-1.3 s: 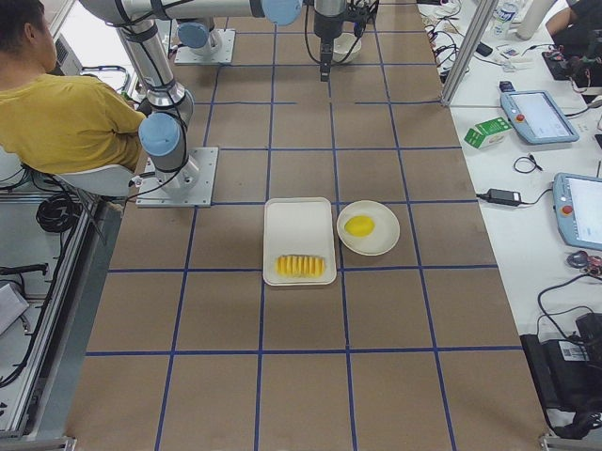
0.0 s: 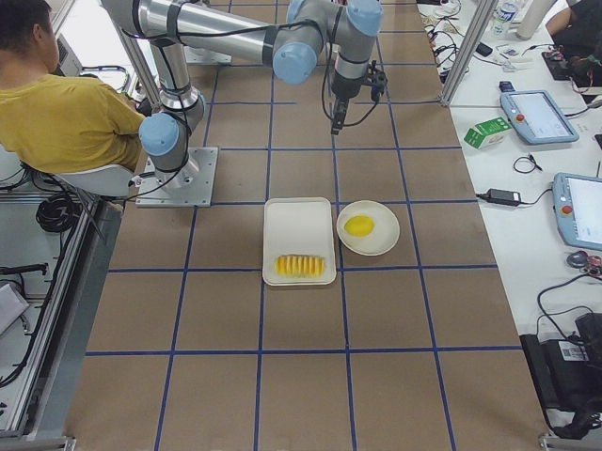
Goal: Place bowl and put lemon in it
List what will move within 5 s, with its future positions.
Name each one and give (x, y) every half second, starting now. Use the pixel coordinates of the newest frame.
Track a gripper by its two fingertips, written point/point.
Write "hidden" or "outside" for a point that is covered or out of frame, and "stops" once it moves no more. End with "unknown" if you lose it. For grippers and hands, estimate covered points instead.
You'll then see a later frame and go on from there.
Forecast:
yellow lemon: (359, 225) (359, 225) (359, 225) (359, 225) (359, 225) (357, 220) (354, 198) (352, 156) (349, 131) (346, 115) (344, 100)
white bowl: hidden hidden (344, 48) (344, 48) (344, 48) (345, 47) (345, 46) hidden (328, 88) stops
right gripper (near arm): (335, 134)/(336, 128) (354, 179)/(354, 170) (367, 212)/(366, 202) (368, 221)/(367, 210) (369, 231)/(368, 219) (369, 230)/(368, 218) (366, 207)/(365, 195) (361, 166)/(360, 155) (358, 140)/(357, 130) (355, 123)/(354, 113) (352, 108)/(352, 99)
left gripper (far arm): outside outside (348, 33)/(348, 28) (346, 38)/(346, 33) (343, 43)/(344, 38) (344, 43)/(344, 39) (343, 45)/(343, 42) (338, 56)/(338, 53) (331, 75)/(331, 72) outside outside

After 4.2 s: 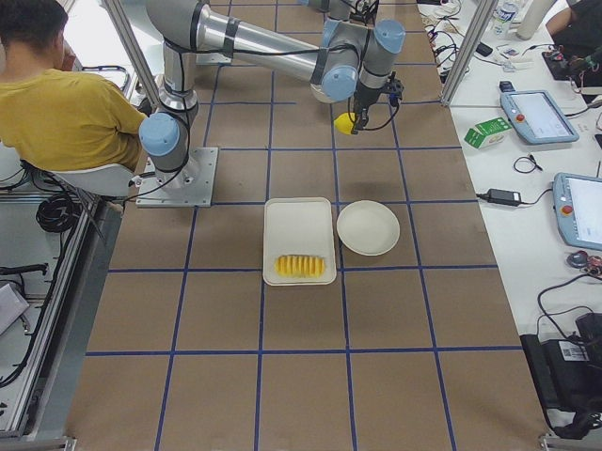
yellow lemon: (348, 124) (345, 109) (343, 95) (339, 87) (335, 87) (330, 87) stops
right gripper (near arm): (357, 133)/(356, 122) (354, 118)/(353, 108) (351, 103)/(351, 94) (347, 95)/(347, 87) (342, 95)/(342, 87) (337, 94)/(337, 86) (335, 96)/(335, 88) (333, 98)/(333, 90) (335, 90)/(335, 83) stops

